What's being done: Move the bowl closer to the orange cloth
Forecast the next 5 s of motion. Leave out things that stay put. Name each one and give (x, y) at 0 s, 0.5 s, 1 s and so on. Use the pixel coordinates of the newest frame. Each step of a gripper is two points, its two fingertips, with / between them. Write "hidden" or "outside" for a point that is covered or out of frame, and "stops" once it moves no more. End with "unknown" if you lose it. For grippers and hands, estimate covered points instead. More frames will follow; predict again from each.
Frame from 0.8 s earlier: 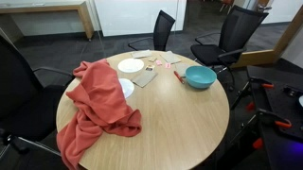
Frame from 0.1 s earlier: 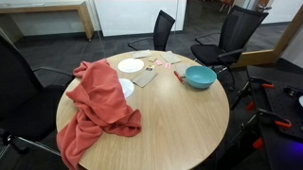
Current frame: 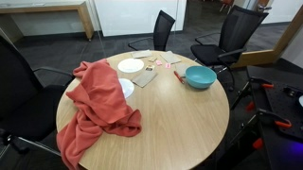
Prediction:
teal bowl: (201, 77) (201, 77) (201, 77) (201, 77) (201, 77) (201, 77) (201, 77) (201, 77) (197, 76) (193, 75) (187, 75)
gripper: outside (209, 22)/(205, 28) (216, 44)/(210, 53) (212, 61)/(205, 70) (209, 68)/(201, 76) (202, 69)/(194, 78) (197, 73)/(189, 82) (193, 77)/(187, 84) (188, 80)/(186, 82) (186, 81)/(185, 82) (180, 80)/(180, 81)

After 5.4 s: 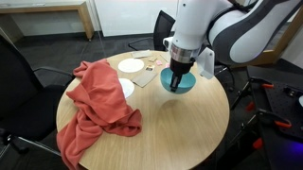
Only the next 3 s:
teal bowl: (178, 81) (168, 89) (164, 93) (160, 97) stops
gripper: (173, 89)/(173, 90) (170, 100)/(170, 101) (170, 106)/(171, 107) (170, 108)/(170, 109) (167, 105)/(174, 112) (161, 95)/(173, 110) (161, 86)/(172, 102)

